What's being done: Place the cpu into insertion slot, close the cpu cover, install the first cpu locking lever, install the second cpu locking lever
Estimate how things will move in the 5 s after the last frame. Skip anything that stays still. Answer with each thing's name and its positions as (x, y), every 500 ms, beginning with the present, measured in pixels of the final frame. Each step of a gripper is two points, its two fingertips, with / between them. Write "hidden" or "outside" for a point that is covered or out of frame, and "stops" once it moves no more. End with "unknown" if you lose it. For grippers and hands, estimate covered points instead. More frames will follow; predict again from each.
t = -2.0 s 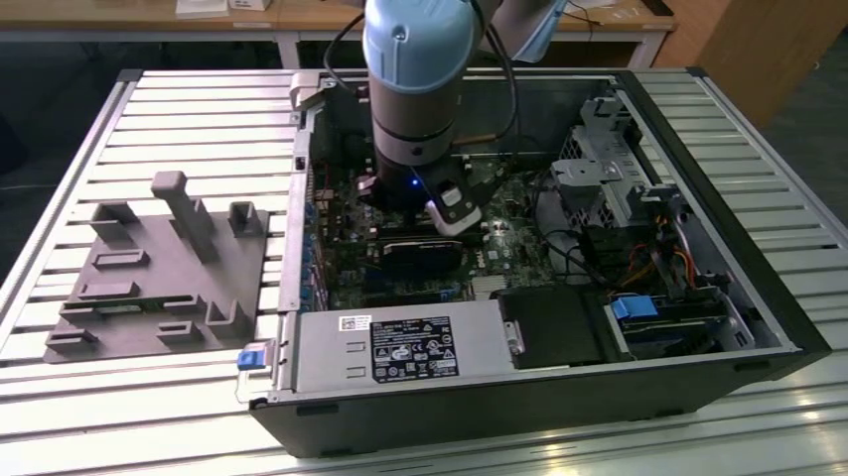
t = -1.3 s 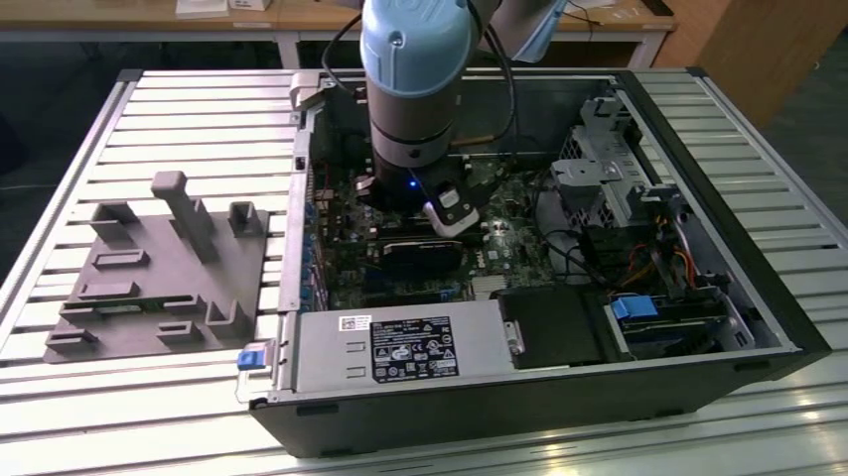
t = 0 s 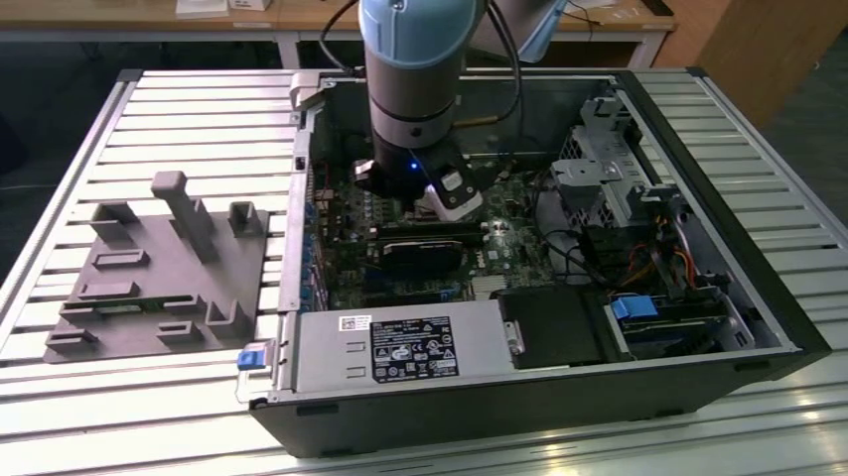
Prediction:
gripper: (409, 211)/(409, 211) (409, 205)/(409, 205) (411, 202)/(410, 202) (420, 201)/(420, 201) (429, 199)/(428, 199) (432, 198)/(431, 198) (433, 204)/(432, 204) (433, 209)/(433, 209) (427, 212)/(427, 212) (423, 216)/(422, 216) (421, 220)/(421, 220)

